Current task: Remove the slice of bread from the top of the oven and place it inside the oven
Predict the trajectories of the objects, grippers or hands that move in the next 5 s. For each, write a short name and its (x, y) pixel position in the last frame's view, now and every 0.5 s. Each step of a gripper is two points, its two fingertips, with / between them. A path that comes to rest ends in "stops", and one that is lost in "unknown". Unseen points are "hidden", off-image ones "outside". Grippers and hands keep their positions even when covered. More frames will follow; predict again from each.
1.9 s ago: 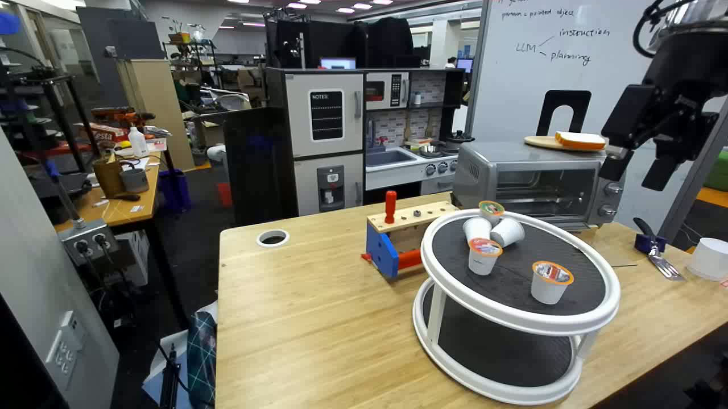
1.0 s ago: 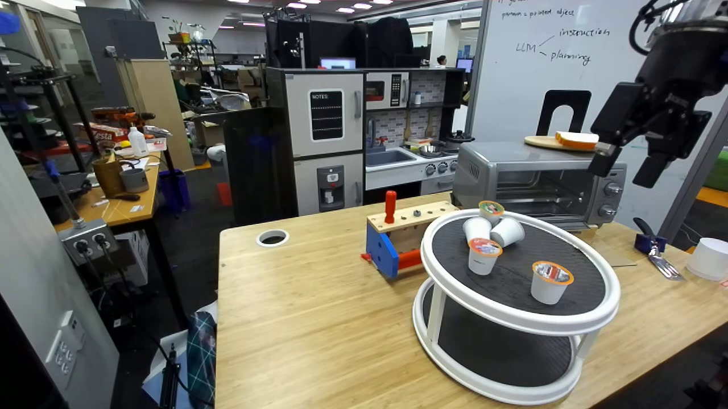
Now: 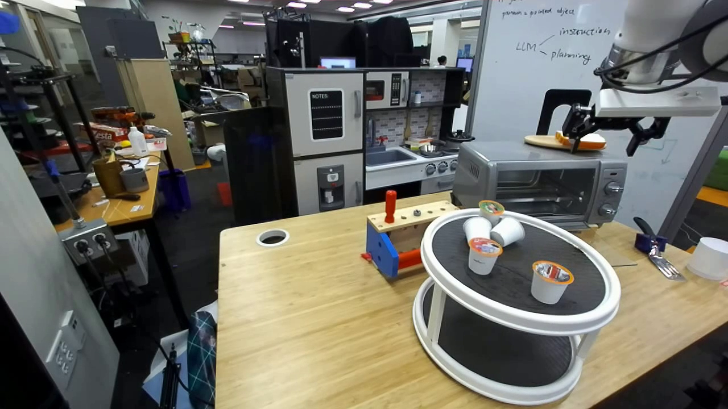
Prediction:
gripper: (626, 155)/(575, 153) (678, 125)/(620, 133) (654, 145)/(598, 150) (655, 145)/(598, 150) (655, 145)/(598, 150) (655, 145)/(599, 150) (698, 123)/(642, 140) (693, 92)/(641, 118) (668, 93)/(625, 122) (655, 97)/(616, 127) (657, 108)/(619, 139)

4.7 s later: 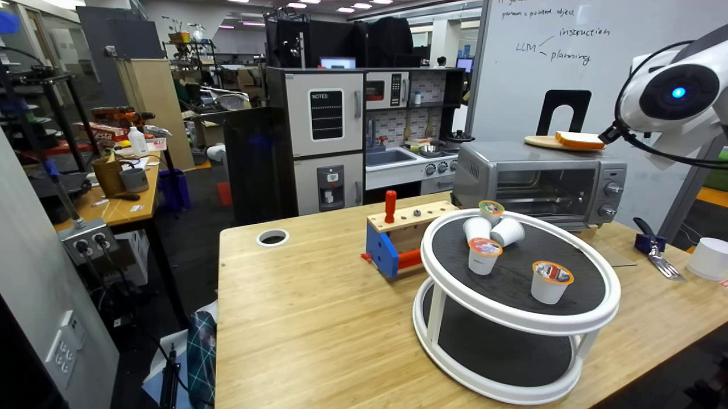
gripper: (654, 100)/(615, 130) (659, 111)/(620, 142) (659, 111)/(620, 142) (659, 111)/(620, 142) (659, 111)/(620, 142) (659, 111)/(620, 142) (659, 111)/(620, 142) (658, 111)/(620, 142) (648, 107)/(611, 137) (629, 108)/(597, 139) (622, 105)/(596, 138)

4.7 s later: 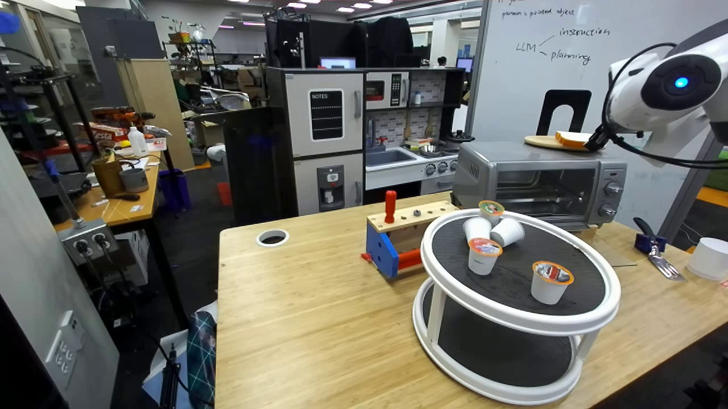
gripper: (626, 107)/(596, 139) (623, 105)/(599, 140) (639, 106)/(617, 143) (620, 99)/(600, 137) (593, 92)/(576, 128) (585, 111)/(575, 147) (597, 110)/(591, 145) (593, 100)/(583, 136) (593, 107)/(582, 143) (593, 104)/(582, 140) (606, 100)/(594, 136)

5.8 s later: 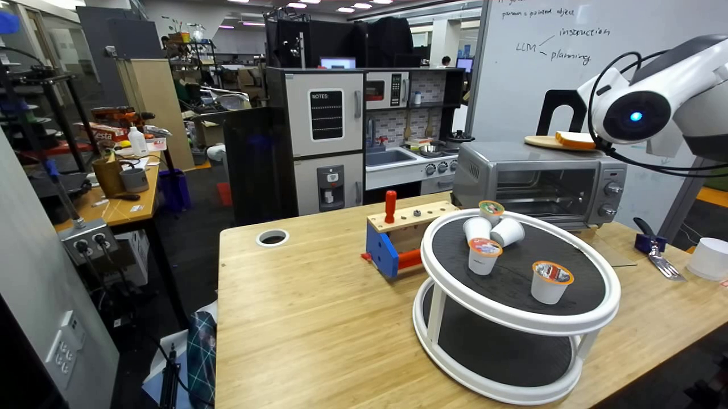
gripper: (619, 98)/(604, 135) (619, 98)/(604, 135) (605, 112)/(593, 148) (593, 117)/(582, 152) (595, 120)/(585, 155) (600, 118)/(590, 152) (596, 115)/(585, 149) (595, 116)/(585, 149) (592, 123)/(583, 149) (586, 137)/(583, 145) (585, 140)/(584, 143)

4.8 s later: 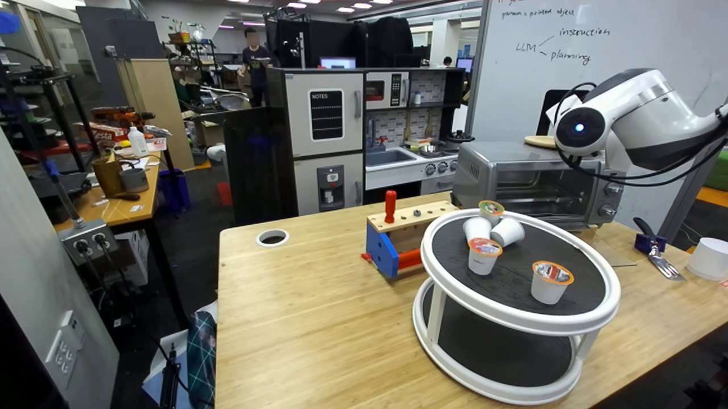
slice of bread: hidden hidden hidden (605, 119) (603, 128) (601, 137) (606, 146) (620, 159) hidden hidden (631, 194)
gripper: (585, 140)/(584, 144) (586, 138)/(585, 141) (596, 123)/(595, 126) (624, 119)/(622, 122) (633, 130)/(631, 134) (617, 131)/(616, 135) (635, 147)/(634, 151) (654, 154)/(654, 159) (628, 165)/(628, 169) (627, 184)/(627, 188) (634, 194)/(634, 198)

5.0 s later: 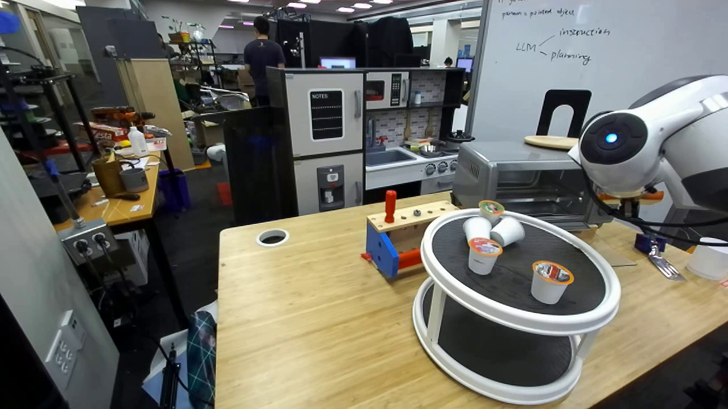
slice of bread: (631, 194) (577, 188) (560, 187) (559, 189) (549, 177) (542, 187) (539, 193) stops
gripper: (634, 194)/(634, 198) (592, 185)/(592, 189) (578, 185)/(578, 189) (579, 189)/(579, 193) (562, 178)/(561, 181) (555, 188)/(554, 191) (553, 193)/(553, 196) (557, 196)/(556, 199) (552, 195)/(552, 198) (554, 196)/(554, 199) (556, 195)/(555, 203)

